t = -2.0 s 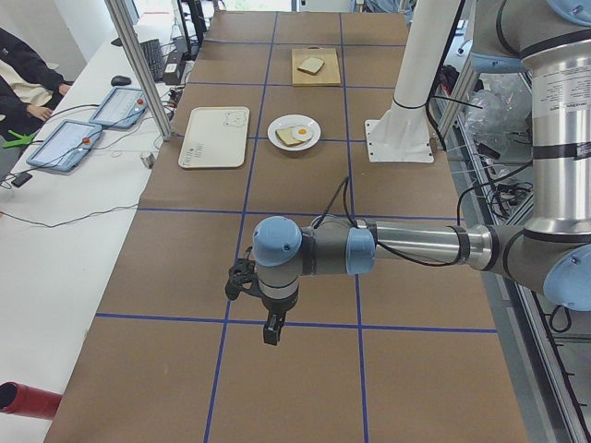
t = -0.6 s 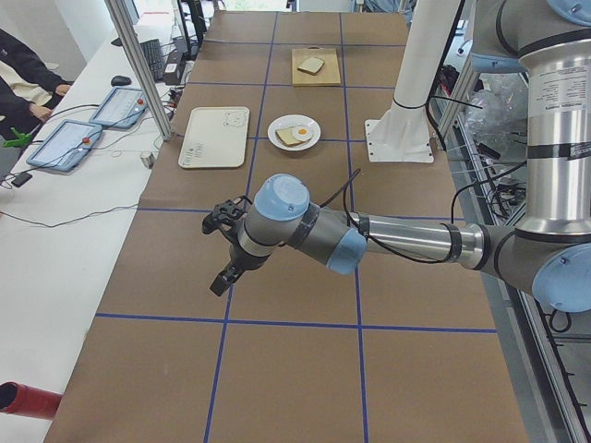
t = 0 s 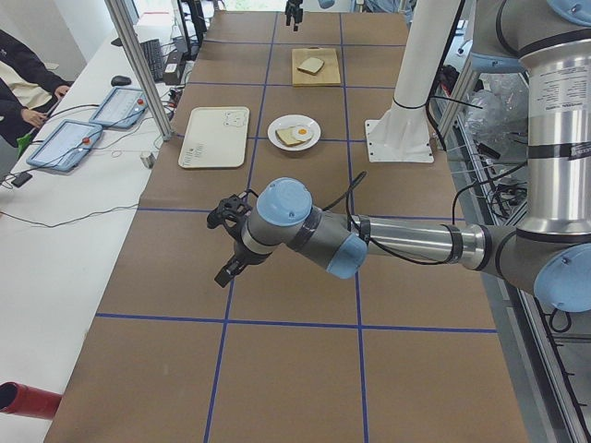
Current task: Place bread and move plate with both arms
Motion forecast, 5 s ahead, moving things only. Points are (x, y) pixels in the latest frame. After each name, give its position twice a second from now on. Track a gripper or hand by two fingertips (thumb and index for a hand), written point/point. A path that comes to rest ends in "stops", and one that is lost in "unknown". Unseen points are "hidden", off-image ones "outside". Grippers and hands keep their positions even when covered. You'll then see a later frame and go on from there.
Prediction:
green-handled reacher stick: (49, 112) (45, 85) (28, 76) (17, 74) (15, 78) (15, 73) (15, 69) (18, 68) (29, 65) (38, 60) (41, 51)
hand on the left: (43, 115)/(45, 121) (30, 111)/(32, 116) (25, 108)/(29, 113) (24, 106)/(28, 110) (25, 102)/(28, 107) (22, 100)/(26, 105) (21, 99)/(24, 103) (21, 99)/(25, 103) (22, 99)/(26, 103) (24, 95)/(27, 100) (25, 82)/(29, 87)
hand on the right: (60, 95)/(66, 94) (57, 63)/(62, 66) (30, 41)/(36, 46) (12, 33)/(17, 39) (8, 41)/(13, 47) (11, 25)/(17, 31) (14, 14)/(20, 20) (20, 14)/(26, 20) (40, 17)/(46, 22) (55, 19)/(61, 23) (59, 17)/(65, 19)
robot's right gripper: (297, 35)/(290, 30) (308, 56)/(302, 50) (314, 61)/(309, 55) (314, 62)/(310, 57) (315, 63)/(311, 59) (315, 64)/(312, 60) stops

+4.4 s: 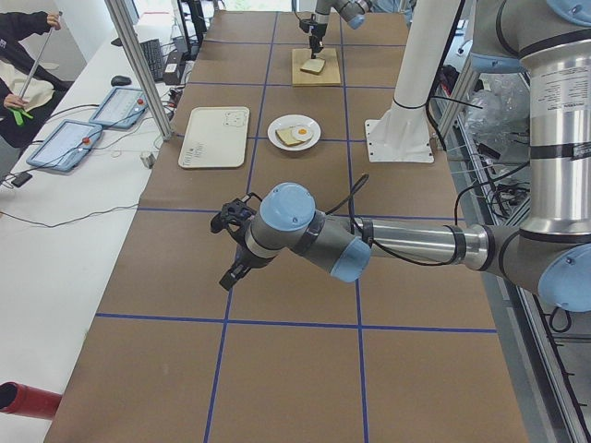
plain bread slice: (313, 66) (313, 65) (314, 64) (314, 62) (311, 57) (306, 55) (297, 57) (294, 81) (291, 104) (291, 118) (294, 124)
green-handled reacher stick: (37, 63) (40, 53) (43, 43) (47, 37) (51, 50) (55, 55) (57, 53) (58, 53) (59, 52) (57, 51) (54, 51)
hand on the left: (23, 99)/(27, 103) (25, 85)/(28, 90) (26, 72)/(30, 77) (29, 62)/(32, 68) (33, 68)/(37, 74) (34, 70)/(38, 77) (31, 69)/(34, 76) (31, 70)/(35, 77) (32, 71)/(36, 78) stops
hand on the right: (54, 19)/(60, 24) (58, 17)/(64, 20) (62, 15)/(69, 17) (63, 20)/(70, 20) (55, 52)/(62, 56) (53, 72)/(60, 78) (58, 78)/(66, 85) stops
robot's right gripper: (314, 63)/(314, 62) (315, 62)/(315, 62) (316, 59)/(316, 59) (315, 53)/(315, 53) (314, 46)/(314, 46) (312, 44)/(312, 44) (300, 45)/(300, 45) (287, 58)/(287, 58) (290, 88)/(290, 88) (299, 110)/(299, 110) (301, 115)/(301, 115)

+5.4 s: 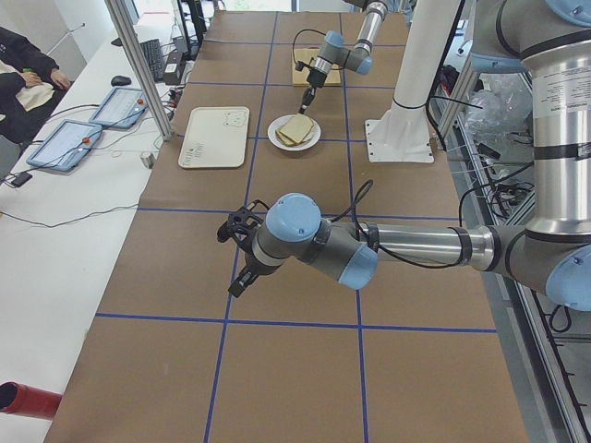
green-handled reacher stick: (52, 51) (52, 51) (52, 51) (52, 51) (52, 50) (52, 50) (52, 51) (52, 53) (53, 54) (54, 45) (55, 35)
hand on the left: (37, 75)/(41, 82) (37, 75)/(41, 82) (37, 75)/(41, 82) (37, 75)/(41, 82) (37, 75)/(41, 82) (37, 75)/(41, 82) (36, 74)/(40, 81) (36, 74)/(39, 80) (35, 71)/(39, 78) (37, 55)/(41, 61) (38, 38)/(44, 44)
hand on the right: (61, 81)/(69, 88) (61, 81)/(69, 88) (61, 81)/(69, 88) (61, 81)/(69, 88) (61, 81)/(69, 88) (61, 81)/(69, 88) (61, 68)/(69, 72) (62, 48)/(68, 48) (63, 31)/(68, 27) (65, 32)/(69, 30) (67, 34)/(71, 33)
robot's left gripper: (237, 289)/(260, 263) (236, 286)/(259, 259) (240, 246)/(256, 216) (247, 189)/(253, 160) (271, 164)/(271, 139) (294, 160)/(293, 136) (308, 156)/(306, 137) (307, 150)/(306, 139) (307, 146)/(306, 142) (306, 145)/(305, 141) (306, 139)/(306, 137)
robot's right gripper: (302, 116)/(302, 116) (299, 111)/(298, 107) (279, 82)/(278, 73) (278, 45)/(276, 37) (296, 24)/(293, 16) (304, 12)/(302, 4) (303, 7)/outside stops

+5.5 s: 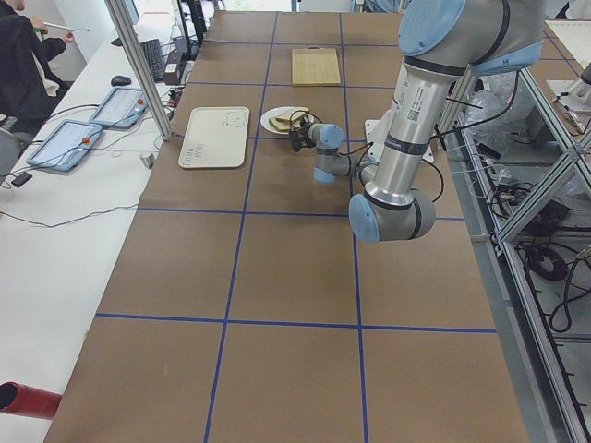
plain bread slice: (289, 115) (256, 116) (223, 117) (207, 118) (210, 120) stops
white round plate: (287, 120) (254, 122) (221, 124) (205, 125) (208, 127) stops
bread slice with fried egg: (286, 122) (253, 124) (220, 126) (204, 128) (208, 131) stops
green-handled reacher stick: (55, 26) (51, 23) (47, 19) (45, 17) (45, 16) (46, 16) (46, 16) (44, 29) (41, 46) (38, 62) (36, 66)
hand on the left: (40, 21)/(46, 27) (41, 18)/(47, 24) (42, 15)/(48, 21) (43, 13)/(50, 19) (46, 13)/(52, 19) (48, 12)/(54, 18) (48, 12)/(54, 18) outside outside outside outside
hand on the right: (68, 36)/(73, 36) (69, 35)/(74, 36) (69, 35)/(74, 35) (69, 34)/(75, 35) (69, 34)/(74, 35) (69, 34)/(74, 35) (69, 34)/(74, 35) (70, 41)/(76, 43) (72, 50)/(78, 52) (73, 59)/(81, 62) (71, 56)/(79, 57)
robot's left gripper: (301, 131)/(301, 130) (276, 124)/(275, 123) (234, 127)/(233, 126) (227, 128)/(226, 127) (242, 136)/(236, 123) (255, 146)/(248, 125) (255, 189)/(259, 167) (236, 254)/(251, 231) (246, 297)/(259, 269) (251, 308)/(263, 276) (257, 314)/(269, 282)

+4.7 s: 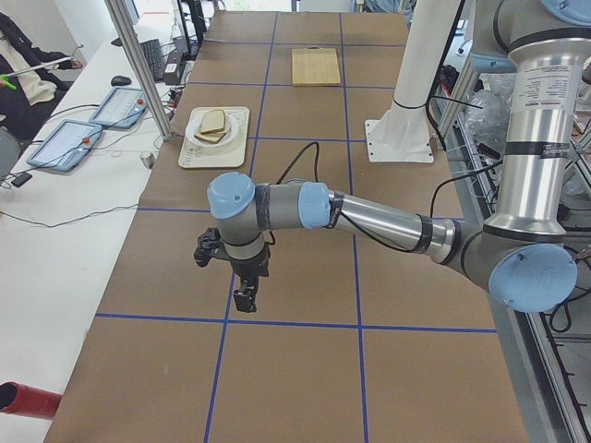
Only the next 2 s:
hand on the right: (74, 62)/(81, 65) (70, 53)/(78, 54) (67, 44)/(74, 43) (65, 39)/(72, 37) (65, 39)/(72, 37)

